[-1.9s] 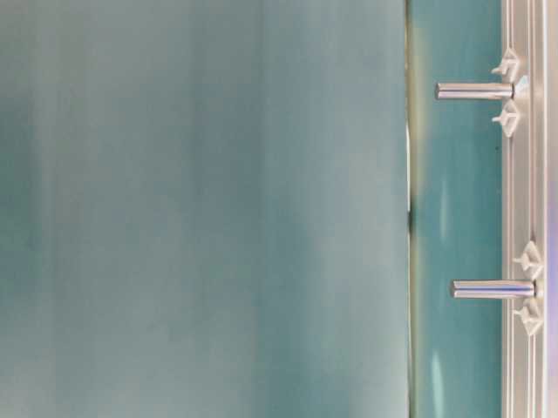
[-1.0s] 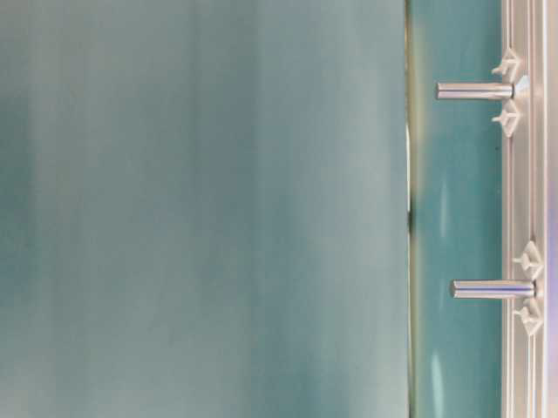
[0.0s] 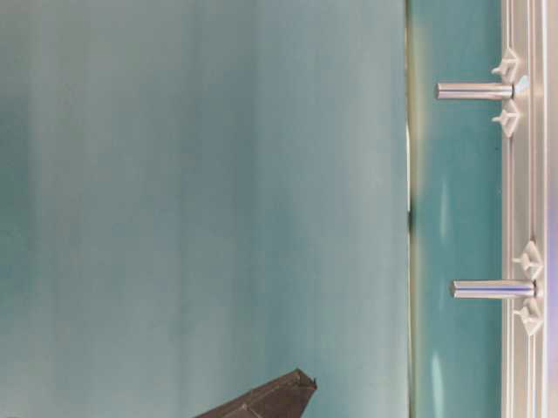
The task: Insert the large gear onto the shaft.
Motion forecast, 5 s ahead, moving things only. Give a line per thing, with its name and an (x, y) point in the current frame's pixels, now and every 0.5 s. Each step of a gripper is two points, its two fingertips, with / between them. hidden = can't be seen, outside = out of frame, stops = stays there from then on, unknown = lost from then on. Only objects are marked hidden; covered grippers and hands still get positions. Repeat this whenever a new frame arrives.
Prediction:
black robot gripper: (315, 385)/(299, 371) (363, 376)/(349, 360) (453, 366)/(442, 347) (503, 340)/(493, 319) outside outside outside outside outside outside outside

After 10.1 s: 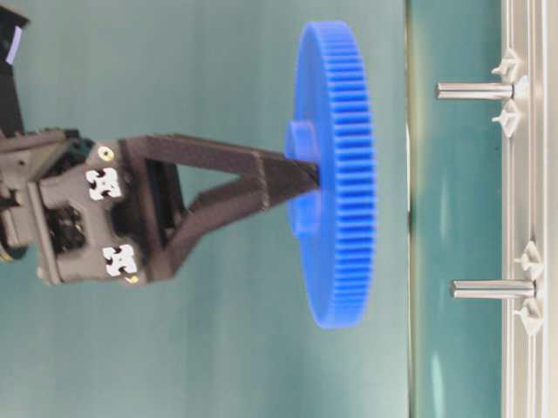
large blue gear: (333, 174) (322, 153) (352, 117) (388, 96) (411, 88) (435, 80) (444, 86) (443, 93) (442, 91) stops
black robot gripper: (318, 176)/(307, 178) (309, 156)/(298, 158) (341, 120)/(330, 123) (379, 95)/(365, 100) (404, 84)/(387, 91) (429, 72)/(410, 83) (439, 77)/(418, 87) (438, 85)/(418, 94) (437, 82)/(417, 92) stops

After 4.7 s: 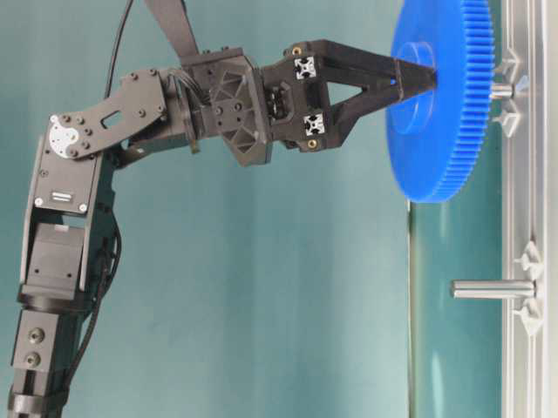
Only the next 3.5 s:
large blue gear: (440, 87) (440, 88) (440, 88) (441, 88) (442, 87) (447, 87) (469, 88) (490, 89)
black robot gripper: (435, 78)/(416, 89) (436, 80)/(416, 90) (435, 81)/(416, 90) (432, 80)/(414, 89) (428, 78)/(412, 88) (425, 77)/(409, 87) (419, 77)/(405, 85) (414, 76)/(401, 84)

